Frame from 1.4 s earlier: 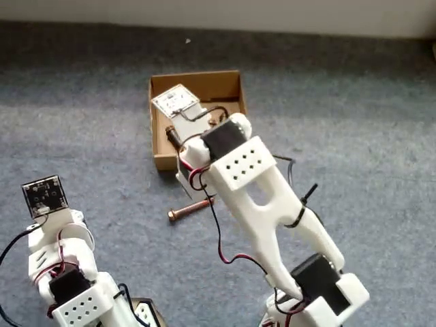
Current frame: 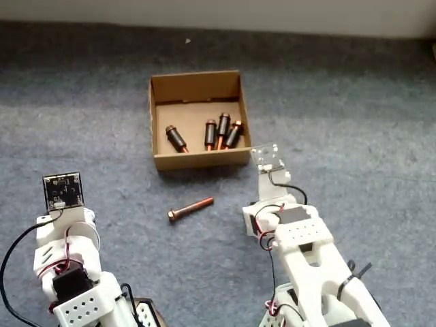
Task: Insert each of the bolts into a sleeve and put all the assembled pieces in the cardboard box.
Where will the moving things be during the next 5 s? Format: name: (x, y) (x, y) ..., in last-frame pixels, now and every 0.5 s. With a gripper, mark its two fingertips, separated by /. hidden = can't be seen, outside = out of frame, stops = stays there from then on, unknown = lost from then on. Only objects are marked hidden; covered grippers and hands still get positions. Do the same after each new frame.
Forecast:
copper bolt: (191, 209) (191, 209) (191, 209) (191, 209) (191, 209) (191, 209) (191, 209) (191, 209) (191, 209) (194, 208) (197, 202)
black sleeve: (255, 206) hidden (260, 198) (278, 189) (288, 185) stops
left gripper: (83, 217)/(91, 215) (84, 217)/(91, 215) (99, 214)/(106, 213) (127, 211)/(135, 212) (144, 210)/(152, 213) (158, 205)/(167, 208) (173, 199)/(182, 204) (176, 203)/(186, 211) (177, 207)/(193, 221) (179, 205)/(194, 218) (182, 198)/(191, 210)
right gripper: (252, 213)/(265, 210) (251, 211)/(264, 208) (257, 202)/(269, 199) (271, 190)/(285, 190) (281, 185)/(295, 187) stops

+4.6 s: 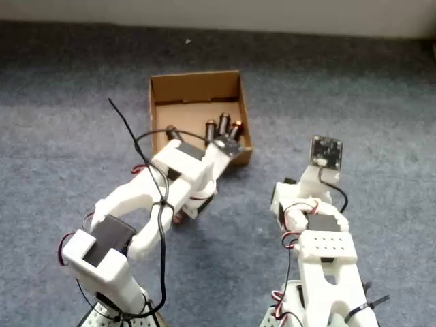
copper bolt: (194, 208) (198, 200) (201, 193) (201, 203) (200, 213) (205, 213) (208, 213) stops
black sleeve: (288, 187) (288, 187) (288, 187) (293, 184) (298, 181) stops
left gripper: (179, 204)/(194, 218) (183, 197)/(191, 208) (187, 189)/(187, 199) (188, 195)/(186, 208) (189, 202)/(185, 217) (189, 194)/(193, 212) (189, 190)/(200, 209) (187, 199)/(203, 209) (185, 208)/(206, 210) (186, 211)/(212, 206) (188, 207)/(219, 201)
right gripper: (281, 187)/(295, 189) (281, 187)/(295, 189) (281, 187)/(295, 189) (286, 184)/(300, 186) (292, 181)/(305, 183) stops

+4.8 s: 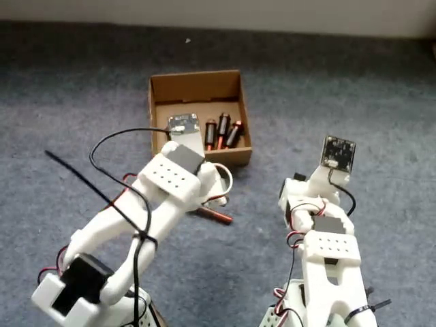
copper bolt: (208, 213) (210, 207) (212, 202) (200, 201) (187, 201) (181, 202) (179, 204) (177, 200) (175, 191) hidden (176, 145)
black sleeve: (298, 183) (298, 183) (298, 183) (298, 183) (298, 184) (298, 185) (298, 185) (294, 183) (273, 181) (244, 191) (224, 202)
left gripper: (188, 206)/(217, 201) (189, 207)/(221, 201) (190, 208)/(224, 202) (180, 207)/(213, 200) (171, 206)/(201, 199) (167, 204)/(192, 197) (168, 200)/(184, 195) (168, 191)/(180, 188) (167, 177)/(178, 175) (165, 165)/(176, 163) (166, 140)/(178, 139)
right gripper: (292, 183)/(305, 185) (292, 183)/(305, 185) (292, 183)/(305, 185) (291, 183)/(305, 185) (290, 184)/(305, 186) (290, 184)/(305, 187) (290, 184)/(305, 187) (286, 182)/(301, 185) (263, 182)/(279, 182) (235, 193)/(250, 189) (215, 204)/(230, 197)

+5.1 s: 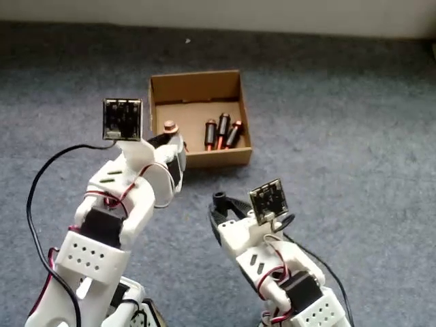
copper bolt: (176, 145) (162, 127) (176, 149) (177, 163) (184, 173) (191, 183) (192, 185) (196, 185) (203, 186) (210, 186) (219, 176)
black sleeve: (221, 204) (199, 204) (194, 195) (192, 190) (192, 190) (193, 189) (193, 188) (197, 188) (203, 187) (209, 186) (217, 177)
left gripper: (167, 135)/(178, 134) (147, 119)/(161, 117) (161, 142)/(177, 139) (162, 155)/(178, 152) (171, 164)/(186, 163) (178, 173)/(193, 175) (178, 172)/(194, 176) (167, 172)/(184, 176) (154, 173)/(171, 175) (141, 179)/(158, 180) (134, 188)/(146, 188)
right gripper: (211, 206)/(226, 199) (190, 207)/(205, 198) (185, 198)/(200, 186) (183, 192)/(198, 179) (184, 193)/(198, 180) (185, 193)/(199, 182) (185, 192)/(199, 181) (188, 190)/(203, 180) (193, 188)/(209, 178) (198, 186)/(216, 176) (206, 176)/(224, 168)

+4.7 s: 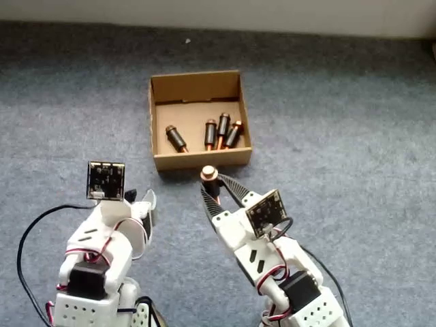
copper bolt: (213, 185) (222, 170) (221, 146) (205, 122) (198, 127) (197, 134) (192, 139) (188, 141) stops
black sleeve: (212, 186) (221, 170) (219, 146) (203, 121) (196, 125) (196, 137) (193, 144) stops
left gripper: (135, 189)/(151, 189) (133, 187)/(143, 187) (132, 185)/(138, 186) stops
right gripper: (202, 185)/(219, 176) (209, 170)/(228, 163) (207, 147)/(226, 140) (192, 122)/(209, 116) (187, 124)/(203, 119) (188, 131)/(205, 125) (190, 134)/(203, 130) (200, 140)/(208, 137) (216, 149)/(223, 147) (232, 159)/(238, 157) (246, 178)/(251, 176)

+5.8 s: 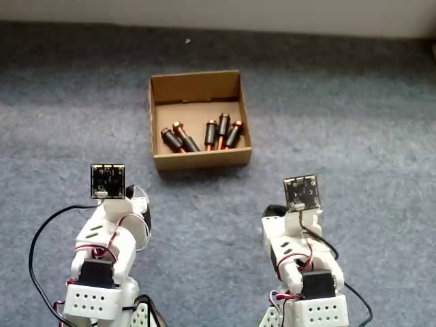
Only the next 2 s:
left gripper: (132, 185)/(138, 186) (131, 202)/(136, 203) (129, 221)/(136, 221) stops
right gripper: (267, 208)/(272, 206) (266, 232)/(272, 230) stops

